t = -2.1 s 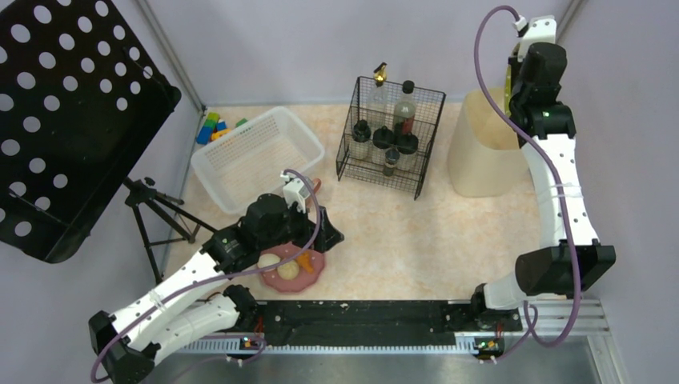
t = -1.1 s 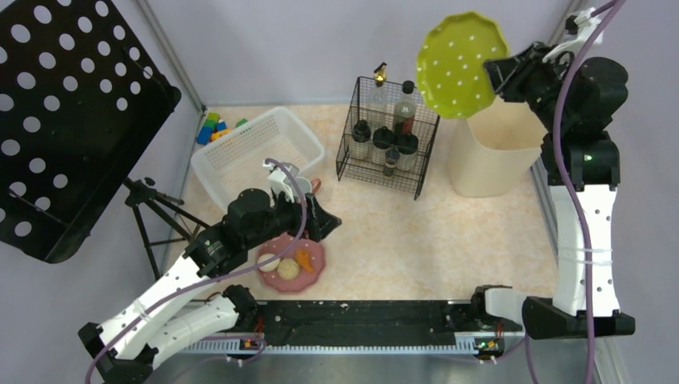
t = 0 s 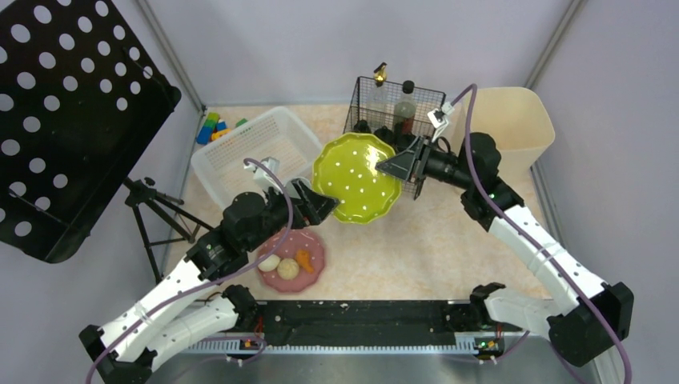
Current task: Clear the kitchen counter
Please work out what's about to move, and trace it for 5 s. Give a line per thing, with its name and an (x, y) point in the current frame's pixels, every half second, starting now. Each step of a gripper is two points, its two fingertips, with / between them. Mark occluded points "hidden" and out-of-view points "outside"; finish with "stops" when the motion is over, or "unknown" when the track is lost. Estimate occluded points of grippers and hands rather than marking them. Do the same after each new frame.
green dotted plate: (358, 178) (354, 194) (353, 193) (353, 196) (306, 193) (279, 159) (264, 144) (265, 142) (276, 143) (281, 145) (286, 147)
white plastic basket: (258, 160) (258, 160) (258, 160) (258, 160) (258, 160) (258, 160) (258, 160) (258, 159) (261, 157) (265, 152) (270, 147)
robot's left gripper: (315, 203)/(337, 200) (326, 201)/(342, 198) (336, 198)/(340, 197) (333, 198)/(337, 198) (288, 199)/(295, 197) (264, 168)/(271, 164) (249, 154)/(254, 148) (254, 153)/(257, 147) (264, 153)/(267, 148) (277, 148)/(280, 143) (279, 166)/(288, 152)
robot's right gripper: (376, 165)/(378, 165) (372, 180)/(374, 180) (372, 179)/(374, 179) (371, 180)/(375, 179) (377, 186)/(388, 184) (378, 196)/(390, 193) (375, 198)/(384, 195) (376, 203)/(384, 198) (378, 209)/(386, 204) stops

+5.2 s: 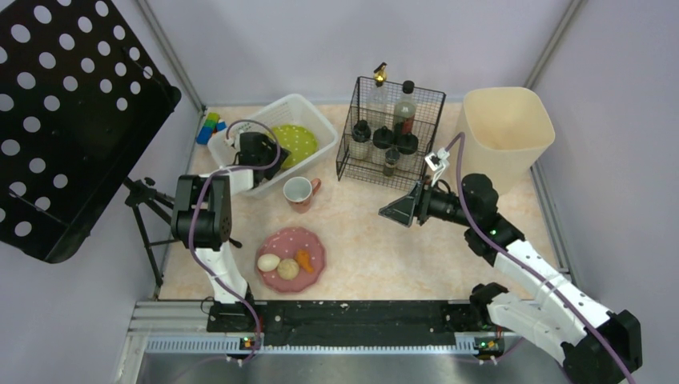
pink dotted plate: (291, 260) (291, 260) (291, 260) (291, 260) (291, 260) (291, 260) (291, 260) (293, 261) (314, 261) (340, 263) (362, 268)
white egg: (268, 262) (268, 262) (268, 262) (268, 262) (268, 262) (268, 262) (268, 263) (271, 266) (291, 267) (318, 268) (339, 271)
round beige bun: (287, 269) (287, 269) (287, 269) (287, 269) (287, 269) (287, 269) (287, 269) (292, 270) (313, 270) (340, 271) (361, 277)
orange fried food piece: (304, 260) (304, 260) (304, 260) (304, 260) (304, 260) (304, 260) (304, 260) (307, 260) (328, 259) (354, 259) (375, 265)
robot's left gripper: (280, 166)/(290, 152) (275, 173)/(293, 154) (253, 155)/(276, 136) (250, 184)/(275, 168) (252, 203)/(277, 188) (253, 211)/(278, 197) (252, 213)/(277, 199) (254, 216)/(279, 203) (262, 221)/(285, 209) (286, 237)/(308, 228) (305, 252)/(327, 246)
robot's right gripper: (380, 210)/(388, 205) (380, 211)/(388, 206) (372, 216)/(381, 212) (346, 250)/(357, 245) (332, 262)/(342, 259) (319, 257)/(326, 256) (320, 256)/(323, 255) (320, 254)/(323, 253) (345, 245)/(346, 245) (369, 251)/(371, 250) (392, 256)/(393, 256)

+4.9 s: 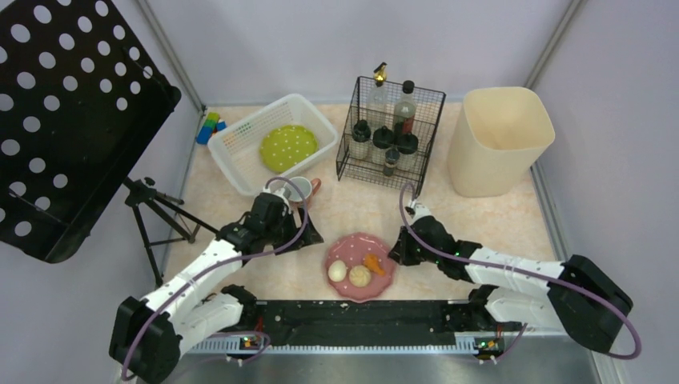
robot's left gripper: (300, 247)/(322, 240) (318, 257)/(336, 253) (328, 256)/(332, 255) (331, 255)/(331, 255) (330, 256)/(332, 256) (324, 264)/(332, 263) stops
robot's right gripper: (389, 254)/(390, 254) (394, 258)/(395, 258) (394, 258)/(396, 258) (392, 261)/(398, 261) (391, 262)/(398, 262) (391, 263)/(397, 263) (390, 263)/(396, 263) (389, 263)/(396, 264) (386, 268)/(391, 269) (379, 266)/(383, 268) (377, 267)/(381, 269)

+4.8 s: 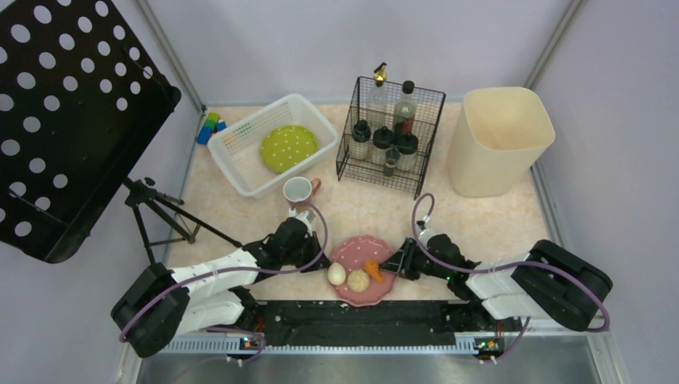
pink dotted plate: (362, 270) (358, 271) (353, 263) (348, 252) (343, 236) (360, 180) (403, 127) (460, 102) (503, 104) (531, 111) (538, 116)
white egg: (336, 274) (332, 276) (326, 266) (320, 253) (316, 236) (331, 177) (375, 117) (434, 86) (479, 85) (507, 93) (510, 103)
round beige bun: (358, 281) (354, 282) (348, 273) (343, 262) (338, 247) (351, 190) (391, 133) (447, 105) (488, 103) (512, 111) (518, 118)
orange fried food piece: (373, 270) (369, 270) (364, 263) (359, 253) (355, 237) (371, 184) (413, 132) (469, 108) (510, 109) (535, 116) (542, 120)
robot's left gripper: (331, 265)/(331, 265) (325, 266)/(325, 266) (314, 255)/(323, 254) (304, 240)/(319, 239) (287, 219)/(306, 216) (283, 218)/(302, 215) (288, 223)/(307, 220) (302, 224)/(321, 222) (312, 232)/(332, 233) (320, 238)/(339, 240) (327, 241)/(345, 243)
robot's right gripper: (378, 266)/(382, 268) (375, 265)/(378, 267) (374, 263)/(376, 265) (369, 255)/(371, 257) (361, 233)/(363, 235) (376, 178)/(377, 181) (421, 132)/(421, 136) (483, 109)/(482, 115) (522, 113)/(520, 119) (544, 124)/(544, 130) (553, 125)/(554, 131)

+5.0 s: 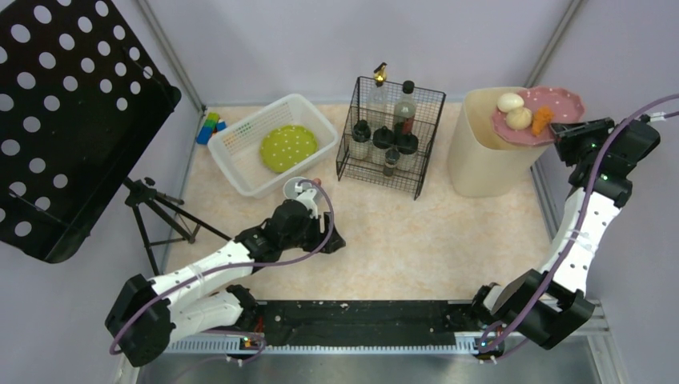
pink dotted plate: (538, 116) (539, 115) (528, 111) (528, 97) (527, 83) (495, 89) (439, 118) (384, 147) (353, 166) (339, 178) (326, 189)
round beige bun: (518, 118) (518, 122) (501, 124) hidden hidden hidden hidden hidden hidden hidden hidden
orange fried food piece: (542, 120) (539, 118) (514, 111) hidden hidden hidden hidden hidden hidden hidden hidden
robot's left gripper: (327, 241)/(345, 243) (327, 246)/(345, 248) (327, 246)/(345, 249) (327, 248)/(344, 251) (326, 249)/(344, 251) (324, 240)/(344, 243) (318, 203)/(339, 206) (306, 193)/(325, 192) (303, 191)/(319, 188) (301, 191)/(309, 190) (301, 195)/(305, 194)
robot's right gripper: (553, 125)/(554, 131) (552, 120)/(556, 125) (543, 112)/(548, 116) (539, 95)/(547, 97) (537, 79)/(546, 80) (533, 51)/(541, 52) (456, 82)/(461, 82) (389, 123)/(393, 123) (352, 152)/(354, 151) (336, 162)/(338, 160) (332, 161)/(333, 159)

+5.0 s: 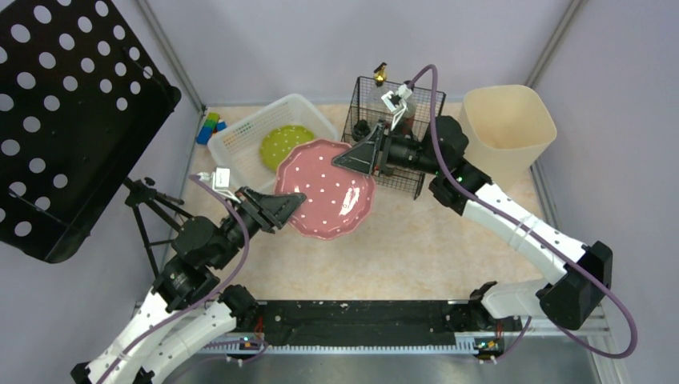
pink dotted plate: (326, 189) (327, 197) (329, 195) (325, 178) (295, 131) (282, 118) (287, 131) (287, 137) (287, 139) (289, 143) (290, 145)
robot's left gripper: (301, 194)/(305, 194) (304, 201)/(308, 200) (304, 203)/(309, 202) (301, 180)/(308, 178) (275, 140)/(279, 135) (267, 129)/(270, 123) (271, 141)/(274, 136) (274, 145)/(277, 140) (274, 147)/(276, 142) (281, 161)/(284, 152) (281, 165)/(286, 155)
robot's right gripper: (331, 161)/(333, 159) (335, 171)/(340, 167) (374, 156)/(381, 152) (386, 173)/(395, 170) (389, 187)/(398, 183) (391, 199)/(398, 194) (391, 202)/(398, 197) (391, 203)/(398, 199) stops

